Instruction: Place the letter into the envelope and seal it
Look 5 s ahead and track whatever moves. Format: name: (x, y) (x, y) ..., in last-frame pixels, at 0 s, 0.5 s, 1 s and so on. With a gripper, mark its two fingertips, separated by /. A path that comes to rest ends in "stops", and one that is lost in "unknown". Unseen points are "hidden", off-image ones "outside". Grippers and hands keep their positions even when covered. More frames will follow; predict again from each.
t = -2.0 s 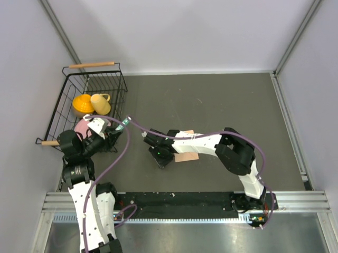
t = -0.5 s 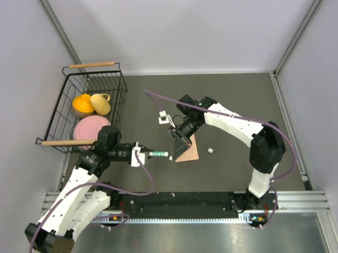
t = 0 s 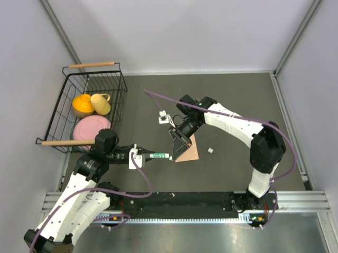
green and white glue stick: (160, 155) (161, 158) (162, 159) (163, 161) (163, 163) (163, 161) (164, 158) (165, 151) (166, 140) (168, 135) (169, 135)
robot's left gripper: (155, 154)/(154, 158) (156, 156)/(155, 160) (156, 157)/(156, 162) (158, 158)/(157, 162) (158, 161)/(158, 165) (158, 158)/(158, 163) (158, 157)/(158, 161) (158, 148)/(159, 152) (161, 141)/(162, 144) (163, 135)/(165, 138) (165, 136)/(166, 139)
robot's right gripper: (173, 159)/(173, 159) (173, 159)/(173, 159) (173, 162)/(173, 162) (173, 163)/(173, 163) (174, 165)/(174, 165) (173, 164)/(173, 161) (176, 154)/(176, 148) (184, 151)/(184, 151) (186, 139)/(186, 139) (180, 141)/(180, 141) (178, 143)/(178, 143)

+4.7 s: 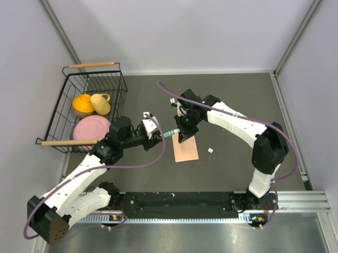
green and white glue stick: (169, 134) (169, 135) (169, 137) (166, 138) (166, 141) (168, 145) (169, 146) (169, 148) (169, 149) (171, 148) (173, 144)
robot's left gripper: (164, 135)/(165, 138) (165, 136)/(167, 139) (166, 137)/(167, 140) (162, 140)/(163, 143) (162, 142)/(163, 146) (162, 142)/(162, 146) (168, 143)/(167, 147) (166, 143)/(165, 146) (165, 145)/(164, 150) (167, 139)/(168, 144) (171, 138)/(172, 139)
robot's right gripper: (180, 142)/(180, 142) (178, 142)/(178, 142) (179, 143)/(179, 143) (179, 142)/(193, 134) (191, 136)/(202, 127) (186, 136)/(187, 116) (171, 151)/(171, 145) (173, 154)/(173, 154) (172, 156)/(172, 155) (176, 144)/(176, 142) (178, 137)/(178, 135)

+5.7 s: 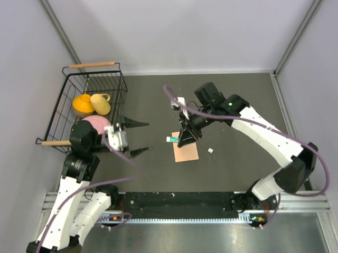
green and white glue stick: (177, 140) (173, 146) (172, 147) (174, 144) (176, 141) (179, 136) (175, 137) (171, 143) (171, 144) (173, 143) (179, 135)
robot's left gripper: (150, 124)/(153, 145) (161, 141)/(160, 152) (164, 139)/(163, 148) (164, 145)/(164, 146) (170, 134)/(170, 135) (170, 136)/(170, 132) (154, 126)/(156, 147) (163, 138)/(161, 148) (164, 138)/(162, 148) (166, 142)/(166, 145) (175, 133)/(176, 136)
robot's right gripper: (178, 144)/(178, 143) (174, 151)/(174, 151) (173, 152)/(173, 152) (173, 152)/(173, 151) (178, 138)/(178, 135) (180, 135)/(180, 132) (174, 143)/(174, 142) (172, 149)/(172, 149) (172, 150)/(172, 150) (172, 149)/(172, 149) (179, 133)/(179, 130)

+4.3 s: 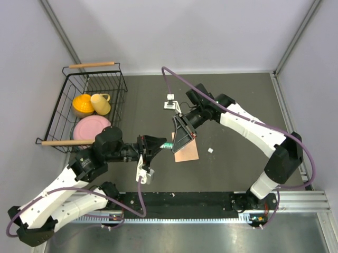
green and white glue stick: (171, 146) (178, 138) (180, 130) (177, 128) (178, 129) (179, 131) (178, 133) (174, 137) (171, 141) (175, 133) (179, 135)
robot's left gripper: (166, 143)/(166, 145) (172, 137)/(172, 140) (174, 133)/(175, 132) (154, 123)/(157, 144) (169, 137)/(167, 144) (171, 132)/(171, 137) (173, 136)/(172, 135) (161, 126)/(163, 147) (167, 135)/(167, 138) (173, 136)/(173, 140) (169, 132)/(168, 146)
robot's right gripper: (172, 151)/(172, 151) (178, 141)/(178, 139) (180, 129)/(179, 126) (177, 129)/(178, 127) (174, 148)/(173, 148) (177, 137)/(177, 135) (180, 134)/(180, 131) (175, 135)/(175, 133) (172, 146)/(172, 145) (177, 136)/(177, 133) (180, 135)/(180, 132)

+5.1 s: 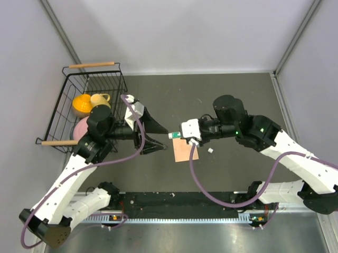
green and white glue stick: (180, 135) (179, 135) (176, 134) (167, 128) (169, 123) (171, 121) (173, 119) (174, 119) stops
robot's left gripper: (168, 132)/(168, 146) (172, 133)/(173, 140) (175, 136)/(175, 138) (164, 129)/(165, 131) (168, 124)/(169, 127) (168, 122)/(170, 125) (170, 122)/(172, 125) stops
robot's right gripper: (180, 135)/(180, 132) (178, 135)/(178, 132) (178, 136)/(177, 132) (188, 124)/(199, 106) (184, 119)/(200, 113) (182, 119)/(198, 113) (181, 120)/(197, 113) (180, 119)/(196, 112) (180, 120)/(196, 112) (181, 120)/(197, 113) (179, 123)/(196, 115)

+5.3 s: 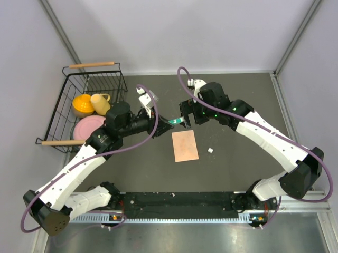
green and white glue stick: (175, 122) (175, 121) (172, 122) (174, 121) (174, 121) (175, 120) (173, 122) (171, 126) (168, 130) (173, 148) (173, 144)
robot's left gripper: (172, 124)/(175, 126) (172, 123)/(174, 125) (167, 123)/(169, 125) (171, 124)/(173, 126) (173, 122)/(175, 124) (173, 122)/(175, 125) (174, 123)/(176, 125) (175, 124)/(177, 126) (164, 129)/(166, 133) (170, 147)/(170, 152) (170, 140)/(170, 145)
robot's right gripper: (179, 123)/(196, 116) (180, 123)/(197, 115) (181, 126)/(195, 120) (180, 125)/(195, 119) (180, 124)/(197, 118) (181, 124)/(197, 117) (181, 124)/(198, 118) (182, 125)/(199, 119) (194, 129)/(206, 118) (182, 139)/(181, 128) (172, 152)/(172, 148)

